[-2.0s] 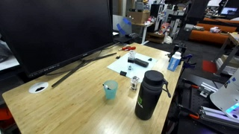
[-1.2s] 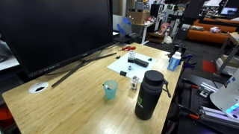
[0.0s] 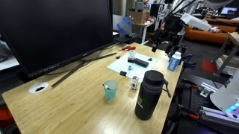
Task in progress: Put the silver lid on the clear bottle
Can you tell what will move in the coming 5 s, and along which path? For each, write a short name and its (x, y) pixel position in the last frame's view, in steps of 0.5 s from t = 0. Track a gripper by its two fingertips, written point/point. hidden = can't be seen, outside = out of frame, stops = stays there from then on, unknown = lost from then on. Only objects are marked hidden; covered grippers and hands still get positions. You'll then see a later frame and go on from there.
silver lid: hidden hidden hidden hidden hidden hidden hidden hidden hidden (147, 68) (144, 62)
gripper: (166, 53)/(154, 51) (164, 54)/(152, 52) (163, 69)/(150, 68) (159, 72)/(147, 70) (161, 77)/(148, 76) (158, 80)/(146, 79) (155, 81)/(147, 81) (151, 81)/(150, 81) (151, 81)/(149, 81) (150, 74)/(148, 74) (145, 61)/(143, 61)

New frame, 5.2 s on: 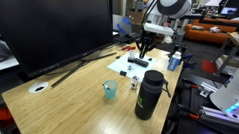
silver lid: (142, 57) (139, 51) (138, 49) (137, 47) (135, 48) (132, 48) (134, 49) (133, 50) stops
gripper: (142, 56)/(141, 56) (140, 50)/(138, 50) (140, 50)/(139, 50) (137, 46)/(136, 46) (135, 47)/(134, 47) (133, 46)/(132, 46) (135, 48)/(133, 48) stops

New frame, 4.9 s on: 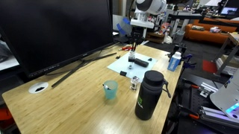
gripper: (134, 50)/(133, 49) (136, 50)/(135, 50) (135, 50)/(133, 50) (135, 50)/(134, 50) (135, 49)/(134, 49) (135, 49)/(134, 48) (135, 49)/(133, 49) (134, 50)/(132, 49) (134, 50)/(133, 49) (137, 50)/(130, 49) (139, 46)/(127, 45)

